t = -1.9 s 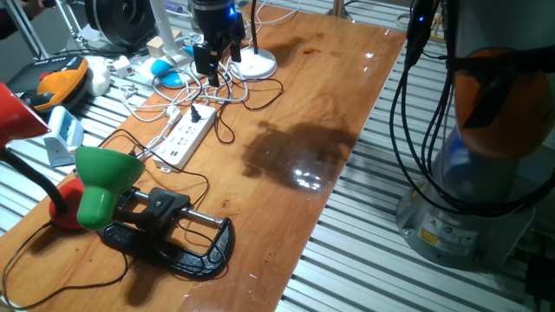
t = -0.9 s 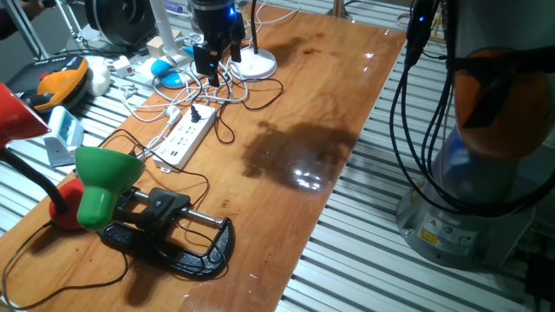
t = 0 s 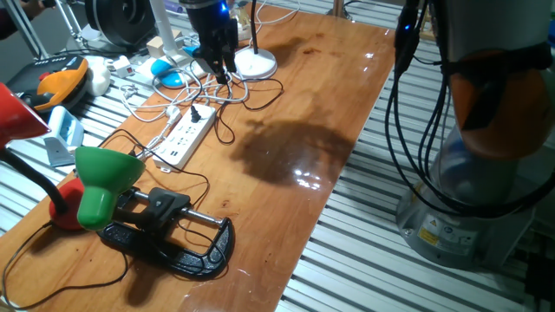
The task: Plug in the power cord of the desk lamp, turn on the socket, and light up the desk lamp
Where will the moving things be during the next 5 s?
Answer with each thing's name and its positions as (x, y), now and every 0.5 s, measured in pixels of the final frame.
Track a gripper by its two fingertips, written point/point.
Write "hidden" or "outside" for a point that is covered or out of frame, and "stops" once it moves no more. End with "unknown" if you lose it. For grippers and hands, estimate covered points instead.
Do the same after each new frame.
gripper: (222, 81)/(231, 71) (225, 83)/(226, 82) (221, 93)/(221, 93) (214, 100)/(214, 100) (205, 108)/(205, 108) (199, 112)/(199, 112) (192, 117)/(192, 117) (193, 125)/(193, 125) (195, 127)/(195, 127) (194, 127)/(194, 127) (188, 130)/(188, 130)

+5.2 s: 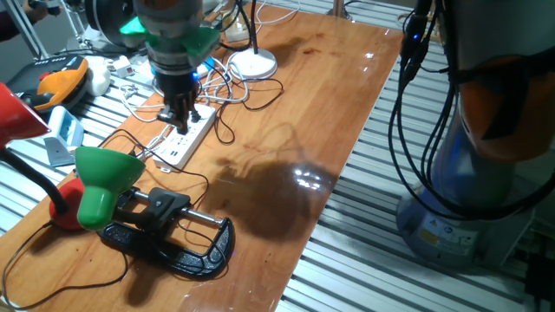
gripper: (180, 130)/(180, 130) (167, 130)/(167, 130) (157, 124)/(157, 124) (152, 123)/(152, 123) (152, 123)/(152, 123) (152, 123)/(152, 123) (150, 122)/(150, 122) (137, 119)/(137, 119) (136, 116)/(136, 116) (130, 121)/(130, 121) (127, 130)/(127, 130)

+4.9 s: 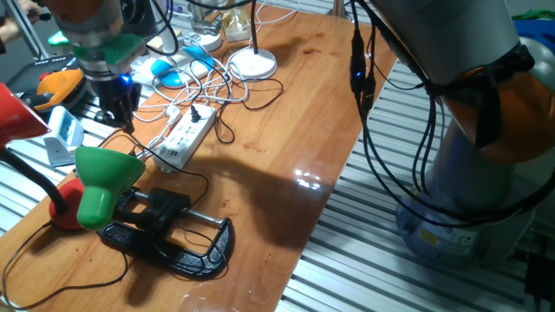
gripper: (127, 129)/(127, 129) (127, 133)/(127, 133) (127, 134)/(127, 134) (126, 134)/(126, 134) (123, 136)/(125, 134) (119, 140)/(128, 132) (120, 144)/(129, 136) (121, 148)/(129, 140) (120, 150)/(128, 142) stops

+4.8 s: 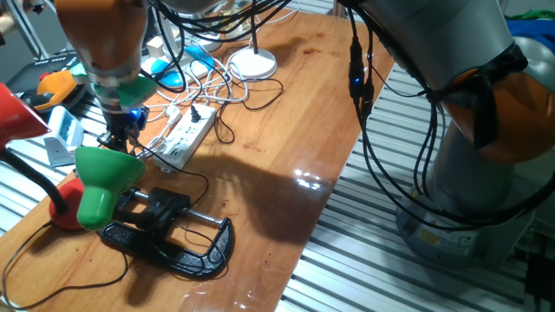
gripper: (122, 151)/(131, 143) (123, 153)/(132, 146) (124, 154)/(132, 147) (124, 157)/(133, 150) (125, 157)/(133, 149) (125, 156)/(133, 148) (128, 153)/(132, 151) (128, 157)/(131, 154) (125, 160)/(133, 154) stops

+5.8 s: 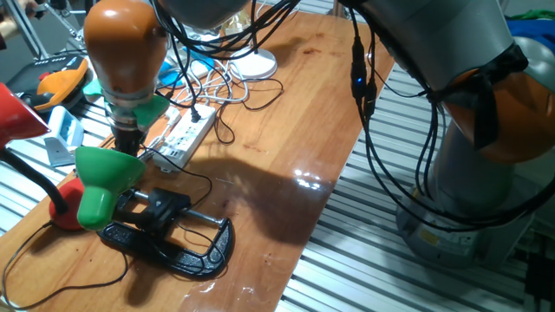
black power plug: hidden hidden (126, 143) (128, 132) (133, 125) (136, 124) (139, 123) (141, 122) (143, 120) (145, 120) (148, 120)
gripper: (126, 160)/(130, 156) (127, 158)/(129, 155) (122, 144)/(125, 141) (126, 130)/(128, 126) (131, 127)/(132, 123) (134, 126)/(135, 123) (138, 123)/(140, 119) (141, 121)/(143, 118) (141, 121)/(144, 118) (142, 120)/(146, 118) (147, 121)/(151, 118)

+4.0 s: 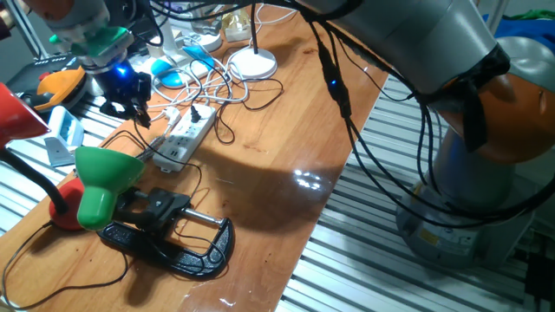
black power plug: (143, 120) (145, 120) (148, 120) (150, 120) (152, 119) (154, 118) (162, 115) (170, 113) (176, 111) (179, 109) (182, 109)
gripper: (141, 121)/(144, 118) (143, 120)/(147, 118) (147, 121)/(151, 118) (148, 120)/(152, 118) (148, 120)/(152, 118) (153, 118)/(157, 116) (163, 114)/(167, 113) (168, 112)/(173, 111) (175, 111)/(179, 111) (177, 110)/(181, 110) (182, 110)/(186, 110)

